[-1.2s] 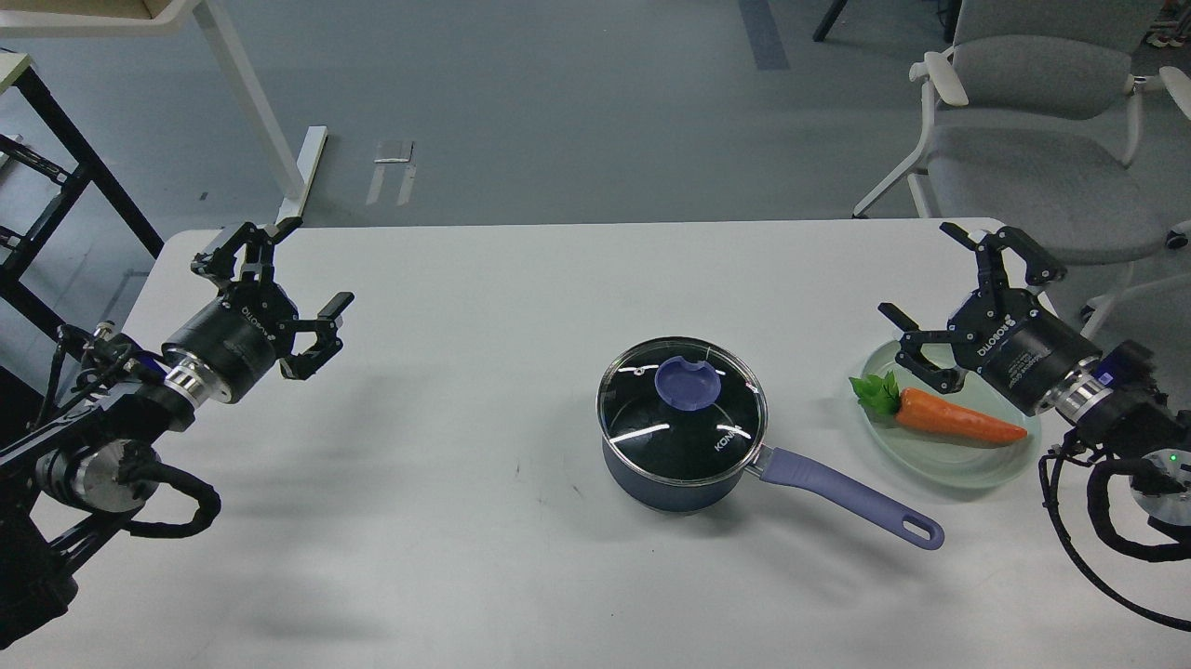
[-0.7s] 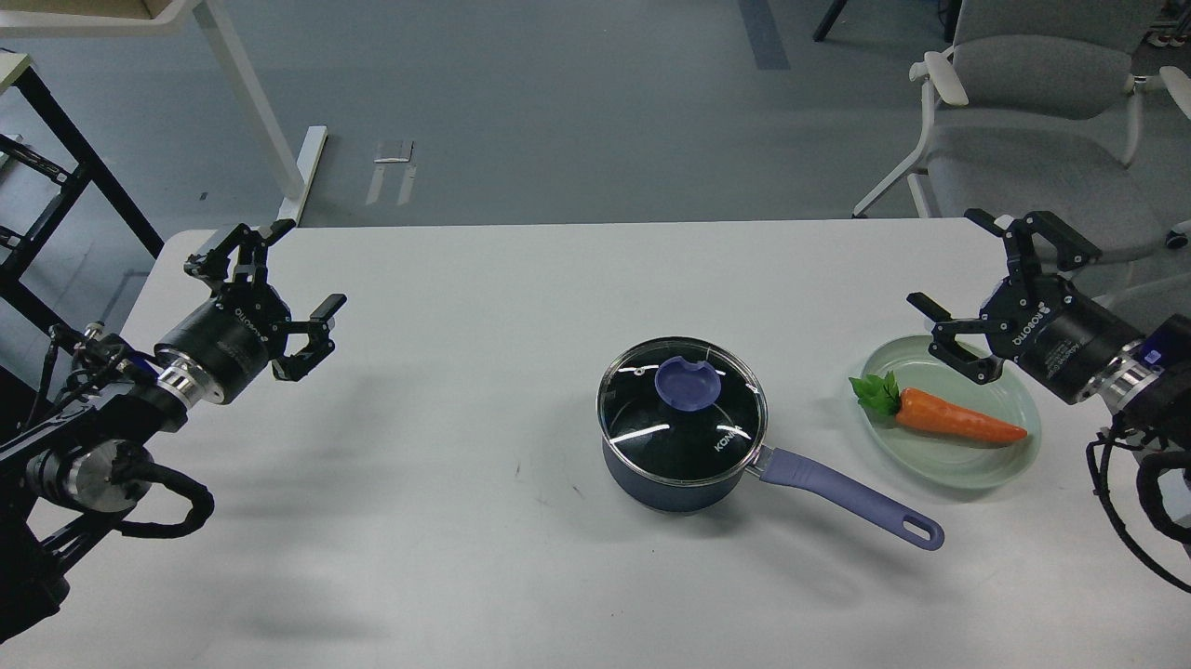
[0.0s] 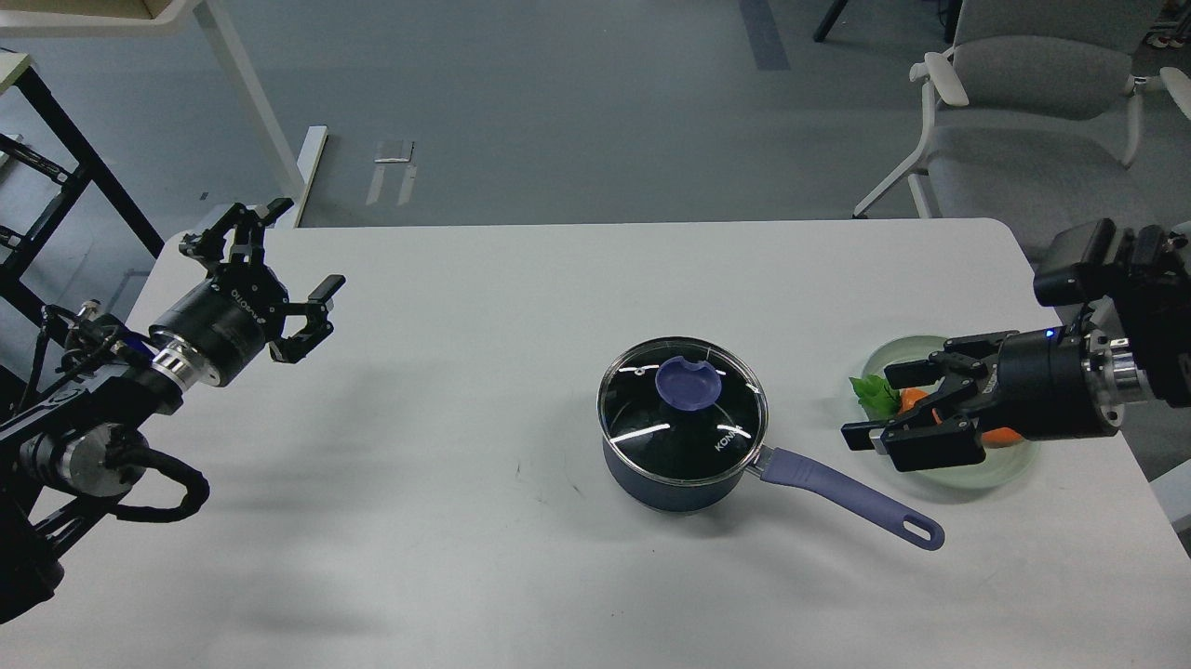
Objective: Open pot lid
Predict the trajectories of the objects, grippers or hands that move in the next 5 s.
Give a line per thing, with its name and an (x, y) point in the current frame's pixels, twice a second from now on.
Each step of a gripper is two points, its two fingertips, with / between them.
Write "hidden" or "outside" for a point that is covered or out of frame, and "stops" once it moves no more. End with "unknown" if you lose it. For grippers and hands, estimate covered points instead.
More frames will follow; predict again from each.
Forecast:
glass lid with purple knob: (681, 409) (681, 409) (681, 409) (681, 409) (681, 409) (682, 408) (683, 407) (683, 407) (683, 407) (687, 403) (646, 361)
robot's left gripper: (282, 204)/(331, 273) (281, 203)/(331, 273) (282, 202)/(332, 271) (281, 190)/(330, 261) (355, 153)/(365, 213) (643, 321)/(603, 265) (689, 390)/(662, 316) (701, 420)/(675, 346) (701, 418)/(674, 349) (713, 410)/(696, 367) (705, 350)/(690, 312)
robot's right gripper: (849, 422)/(890, 371) (853, 541)/(882, 475) (849, 530)/(865, 487) (855, 512)/(863, 493) stops

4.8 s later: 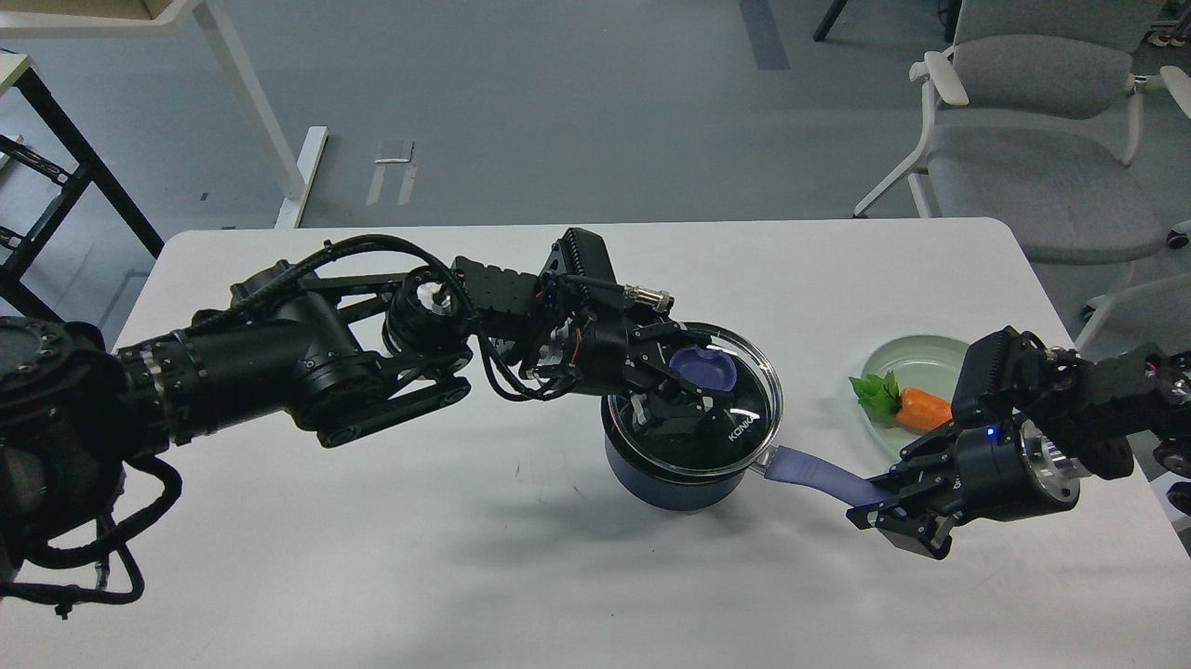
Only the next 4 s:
glass lid with purple knob: (694, 398) (551, 288) (385, 383) (374, 409) (363, 435) stops
robot's left gripper: (722, 392)/(708, 355) (563, 277)/(544, 244) (403, 368)/(381, 339) (376, 407)/(351, 378) (375, 428)/(338, 384) (378, 369)/(330, 339) (281, 111)/(308, 187) (281, 113)/(320, 191) (287, 130)/(330, 206)
robot's right gripper: (857, 513)/(865, 494) (860, 512)/(868, 493) (860, 511)/(867, 492) (860, 511)/(867, 492) (858, 510)/(866, 491) (859, 511)/(867, 491) (857, 524)/(875, 478) (879, 461)/(917, 403) (946, 121)/(946, 188)

